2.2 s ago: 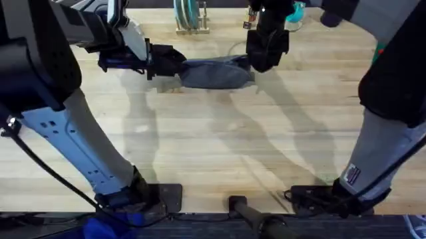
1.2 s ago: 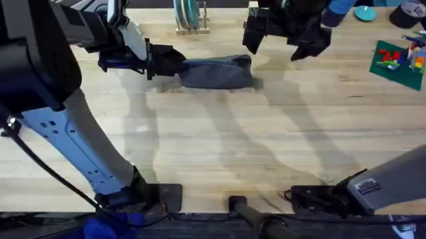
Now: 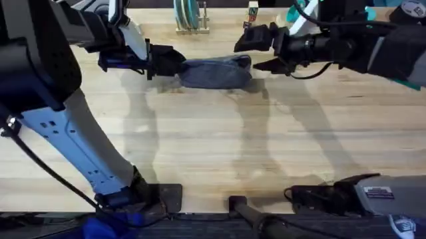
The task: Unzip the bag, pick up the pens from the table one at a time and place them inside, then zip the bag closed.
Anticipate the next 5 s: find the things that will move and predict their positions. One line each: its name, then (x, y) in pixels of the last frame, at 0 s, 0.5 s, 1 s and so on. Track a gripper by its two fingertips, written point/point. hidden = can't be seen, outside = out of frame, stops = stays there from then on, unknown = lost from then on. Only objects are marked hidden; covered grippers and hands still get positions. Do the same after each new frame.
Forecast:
robot's right gripper: (238, 49)/(255, 64) (229, 50)/(245, 65) (226, 51)/(241, 66) (224, 46)/(238, 63) (219, 38)/(233, 56) (218, 37)/(231, 57) (218, 38)/(230, 57) (218, 38)/(231, 57) (218, 37)/(231, 56) (219, 28)/(232, 48) (218, 51)/(236, 66)

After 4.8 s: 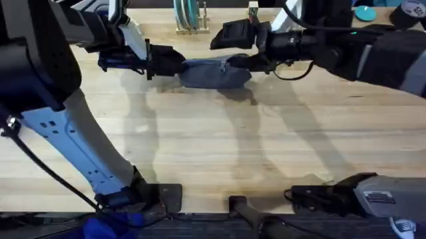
robot's right gripper: (214, 45)/(231, 62) (218, 67)/(241, 77) (223, 72)/(252, 78) (231, 73)/(264, 78) (237, 73)/(274, 76) (234, 77)/(271, 77) (234, 77)/(271, 77) (231, 74)/(268, 73) (221, 64)/(258, 65) (207, 65)/(240, 64) (210, 64)/(240, 64)

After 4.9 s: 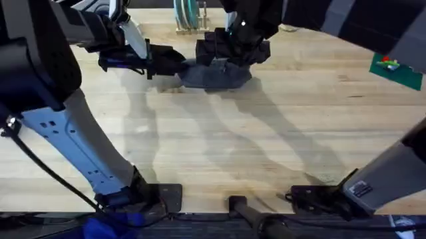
robot's right gripper: (210, 63)/(242, 63) (208, 64)/(237, 64) (210, 66)/(238, 67) (211, 66)/(235, 68) (216, 72)/(228, 73) (222, 72)/(222, 72) (223, 72)/(223, 72) (226, 69)/(226, 69) (234, 70)/(235, 70) (238, 68)/(239, 68) (238, 68)/(238, 68)

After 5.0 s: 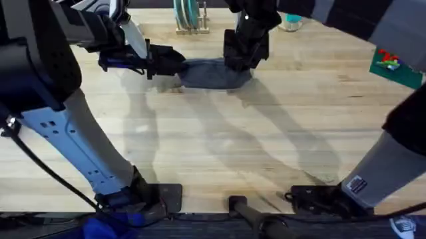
robot's right gripper: (238, 68)/(238, 68) (251, 69)/(251, 69) (260, 76)/(260, 76) (266, 76)/(266, 76) (275, 72)/(275, 72) (294, 76)/(294, 76) (282, 75)/(295, 83) (275, 73)/(302, 87) (275, 47)/(307, 57) (276, 40)/(310, 48) (271, 46)/(305, 52)

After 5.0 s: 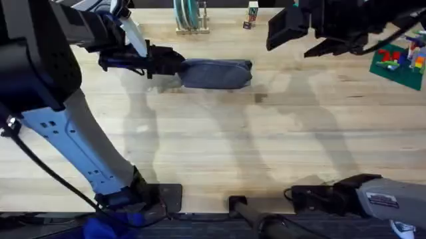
robot's right gripper: (271, 46)/(305, 52) (262, 47)/(294, 53) (252, 49)/(280, 56) (247, 50)/(273, 59) (246, 56)/(268, 67) (240, 56)/(260, 68) (232, 59)/(250, 71) (229, 54)/(247, 68) (228, 51)/(245, 67) (228, 51)/(244, 68) (228, 44)/(244, 62)

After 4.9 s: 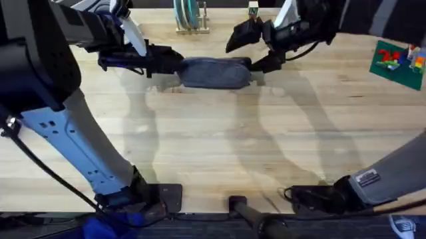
robot's right gripper: (228, 50)/(245, 67) (227, 33)/(243, 53) (221, 37)/(238, 56) (212, 44)/(230, 61) (205, 60)/(226, 72) (217, 65)/(241, 75) (227, 78)/(258, 79) (235, 83)/(270, 78) (237, 77)/(273, 70) (230, 69)/(265, 54) (226, 69)/(256, 48)

